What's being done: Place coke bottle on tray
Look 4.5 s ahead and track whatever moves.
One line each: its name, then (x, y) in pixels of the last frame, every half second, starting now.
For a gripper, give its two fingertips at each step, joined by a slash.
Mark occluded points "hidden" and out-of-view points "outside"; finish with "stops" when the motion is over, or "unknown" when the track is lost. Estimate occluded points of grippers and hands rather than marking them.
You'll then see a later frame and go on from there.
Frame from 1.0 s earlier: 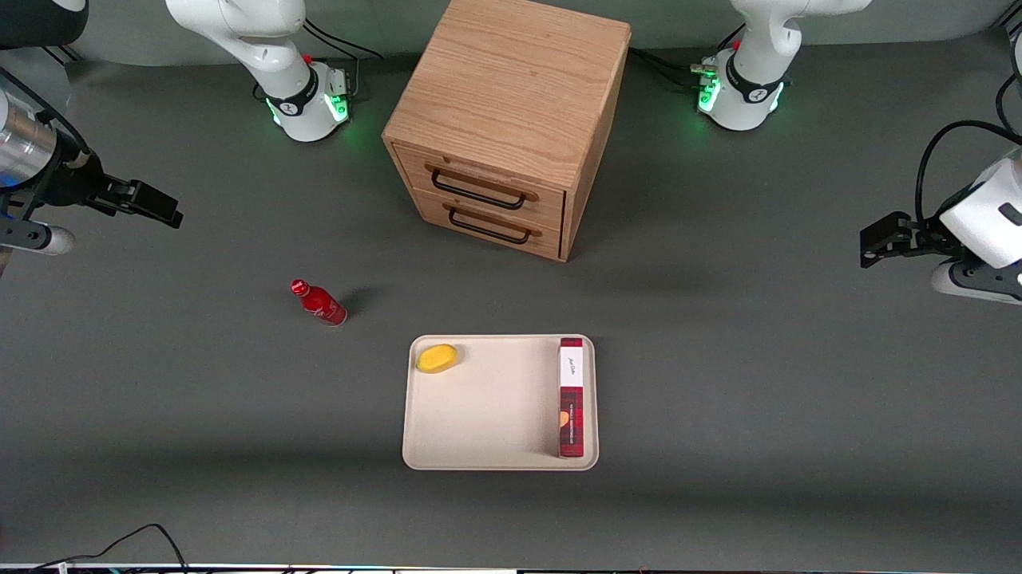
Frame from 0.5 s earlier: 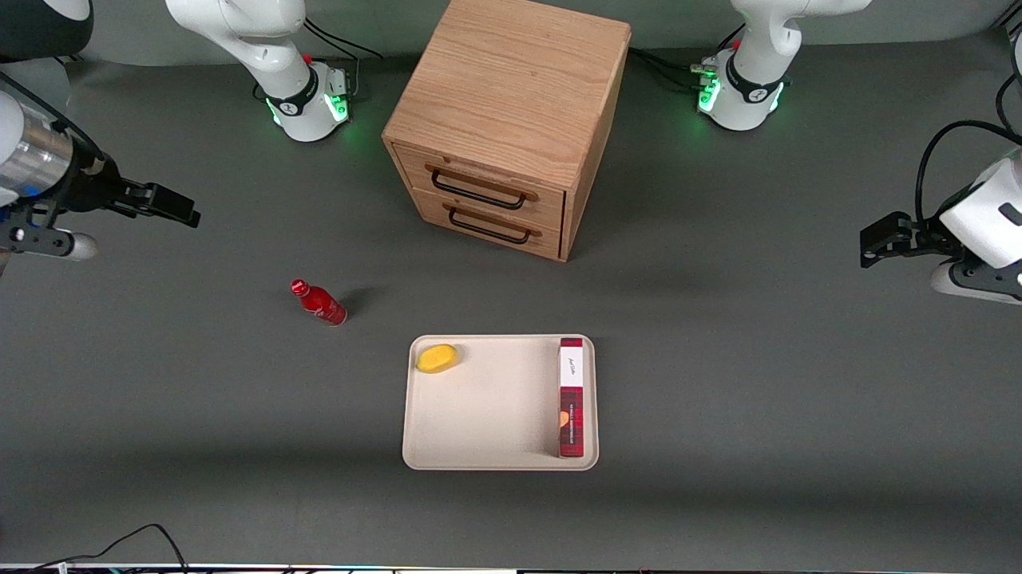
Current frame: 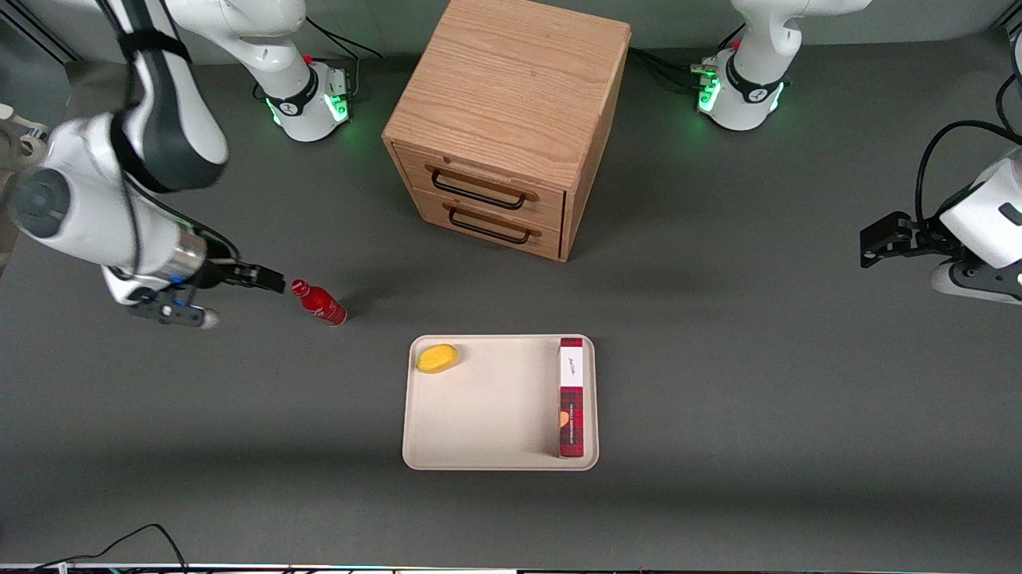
red coke bottle: (319, 303) (319, 303) (319, 303) (319, 303) (270, 272) (254, 269) (363, 356) (410, 403) (418, 411) (417, 411)
gripper: (236, 280)/(281, 288) (280, 288)/(320, 296) (286, 288)/(318, 293) (296, 290)/(309, 293) (234, 253)/(251, 254) (210, 247)/(230, 248) (343, 352)/(358, 360) (397, 393)/(410, 403) (393, 393)/(416, 412) (279, 278)/(338, 300)

